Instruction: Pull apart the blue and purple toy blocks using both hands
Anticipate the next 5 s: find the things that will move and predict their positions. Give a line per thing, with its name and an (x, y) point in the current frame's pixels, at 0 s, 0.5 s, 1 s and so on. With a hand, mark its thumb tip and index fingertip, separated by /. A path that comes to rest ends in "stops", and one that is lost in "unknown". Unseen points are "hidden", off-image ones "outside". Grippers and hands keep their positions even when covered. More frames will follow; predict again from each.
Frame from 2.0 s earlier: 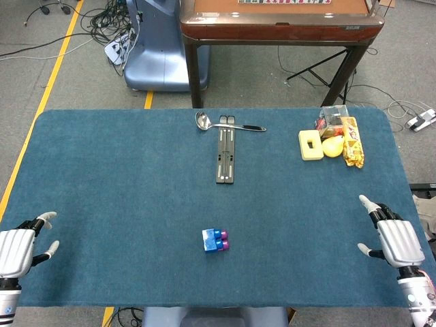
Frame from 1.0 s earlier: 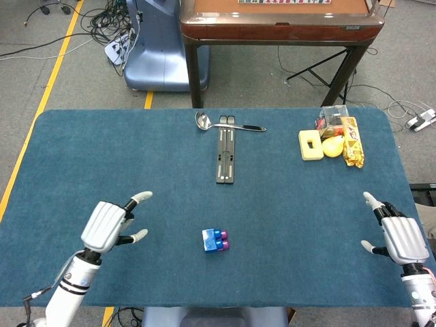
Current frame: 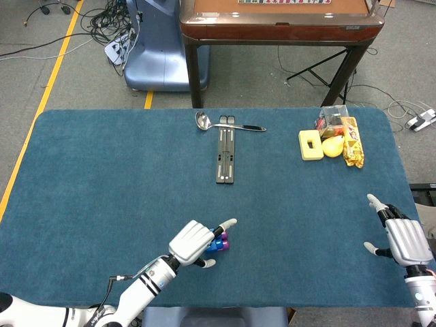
blue toy block: (212, 240) (212, 240) (212, 240) (211, 235) (210, 233) (210, 234) (208, 238) (209, 239) (209, 231) (204, 213) (201, 196)
purple toy block: (223, 240) (223, 240) (223, 240) (220, 240) (219, 240) (219, 241) (219, 243) (219, 244) (221, 233) (218, 214) (217, 194)
left robot hand: (214, 262)/(236, 221) (218, 258)/(239, 218) (213, 253)/(232, 214) (202, 247)/(221, 211) (198, 245)/(216, 214) (198, 246)/(213, 219) (200, 249)/(212, 223) (200, 251)/(211, 225) (203, 243)/(208, 217) (202, 227)/(202, 201) (201, 210)/(197, 183)
right robot hand: (365, 243)/(369, 196) (362, 244)/(365, 197) (362, 246)/(366, 198) (360, 245)/(364, 198) (360, 245)/(362, 198) (359, 246)/(362, 199) (358, 246)/(362, 199) (357, 245)/(360, 198) (345, 236)/(346, 193) (309, 216)/(308, 179) (274, 200)/(271, 167)

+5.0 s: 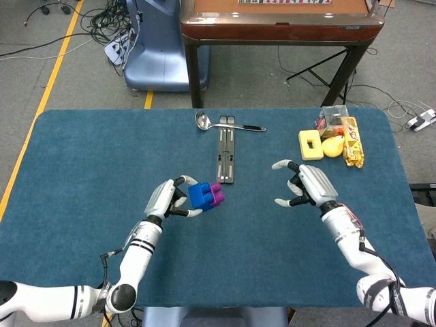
blue toy block: (201, 196) (204, 189) stops
purple toy block: (217, 194) (220, 186) (223, 182) (224, 182) (225, 182) (225, 182) (224, 182) (225, 183) (225, 183) (225, 181) (231, 182)
left robot hand: (201, 211)/(197, 183) (205, 204)/(200, 176) (207, 200)/(202, 172) (209, 200)/(203, 171) (210, 200)/(204, 172) (209, 200)/(204, 172) (208, 200)/(203, 172) (208, 201)/(204, 172) (208, 201)/(204, 172) (208, 200)/(202, 172) (205, 201)/(200, 173)
right robot hand: (276, 200)/(273, 167) (252, 195)/(246, 163) (240, 194)/(234, 163) (235, 194)/(227, 162) (229, 192)/(222, 156) (225, 195)/(218, 160) (224, 195)/(217, 166) (224, 196)/(219, 171) (224, 196)/(220, 171) (225, 195)/(221, 169) (231, 195)/(226, 170)

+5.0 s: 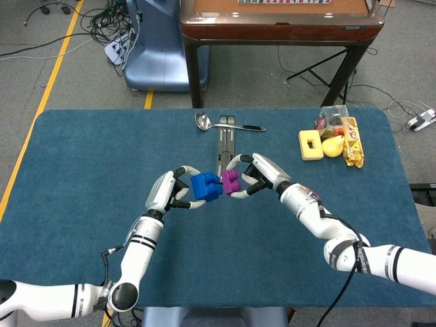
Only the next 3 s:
blue toy block: (206, 187) (201, 202) (200, 217) (202, 224) stops
purple toy block: (231, 182) (245, 194) (261, 205) stops
left robot hand: (204, 201)/(200, 173) (197, 216)/(197, 189) (195, 230)/(198, 204) (191, 236)/(195, 205) (169, 231)/(171, 186) (114, 224)/(109, 178) (72, 242)/(66, 194)
right robot hand: (232, 195)/(227, 170) (247, 206)/(240, 183) (265, 216)/(255, 195) (274, 215)/(263, 187) (290, 207)/(276, 165) (341, 208)/(332, 162) (375, 230)/(371, 185)

